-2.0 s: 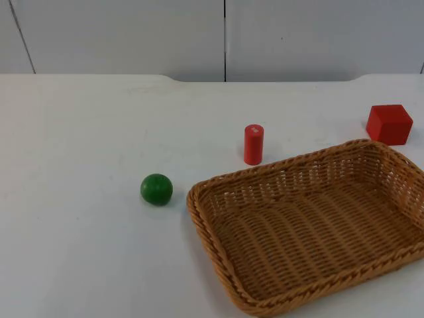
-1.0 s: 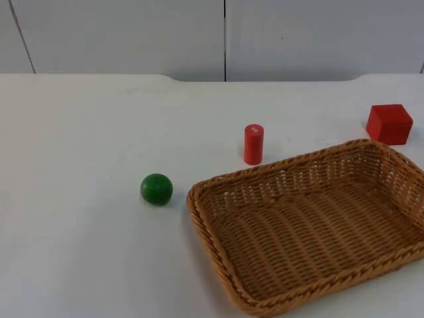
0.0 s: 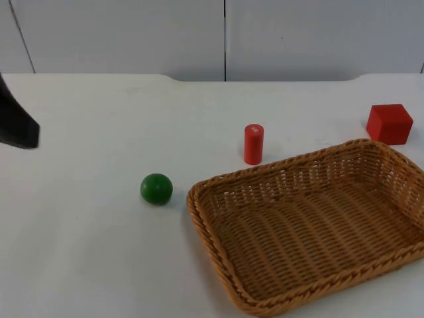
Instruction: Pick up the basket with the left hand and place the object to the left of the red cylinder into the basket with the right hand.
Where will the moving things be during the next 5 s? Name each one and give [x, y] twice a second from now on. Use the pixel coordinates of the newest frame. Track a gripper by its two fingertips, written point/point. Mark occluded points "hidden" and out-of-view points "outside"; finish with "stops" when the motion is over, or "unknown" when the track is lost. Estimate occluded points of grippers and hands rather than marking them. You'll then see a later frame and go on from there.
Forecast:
brown wicker basket: [313, 224] [313, 224] [313, 224] [308, 215] [284, 172] [261, 129] [205, 93] [67, 100] [24, 117] [18, 126] [16, 132]
left gripper: [36, 144]/[0, 150] [156, 183]/[80, 190] [240, 221]/[165, 231] [242, 212]/[177, 235] [201, 180]/[155, 196] [160, 148]/[133, 157] [127, 122]/[115, 126] outside outside outside outside
right gripper: outside outside outside outside outside outside outside outside [330, 166]/[360, 188] [179, 182]/[219, 200] [137, 190]/[163, 204]

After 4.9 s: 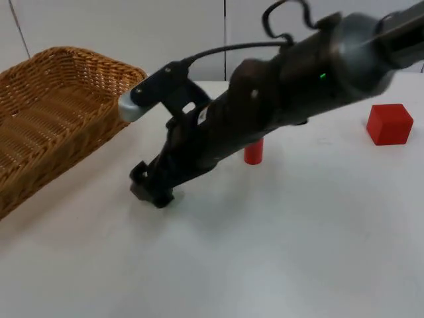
brown wicker basket: [16, 133] [17, 131] [19, 132] [22, 134] [25, 135] [26, 136] [28, 136] [31, 137] [80, 153] [114, 189] [120, 197]
green ball: hidden hidden hidden hidden hidden [103, 113] [98, 122] [72, 140] [51, 197] [60, 244] [64, 252]
left gripper: outside outside outside outside outside outside outside outside [4, 189]/[0, 193] [36, 219]/[25, 224] [28, 175]/[6, 194]
right gripper: [135, 190]/[163, 203] [144, 189]/[165, 207] [163, 127]/[185, 144] [156, 64]/[179, 79] [110, 54]/[131, 68] [72, 100]/[92, 117] outside [193, 4]/[207, 13] [237, 1]/[249, 3] [248, 0]/[260, 2] outside

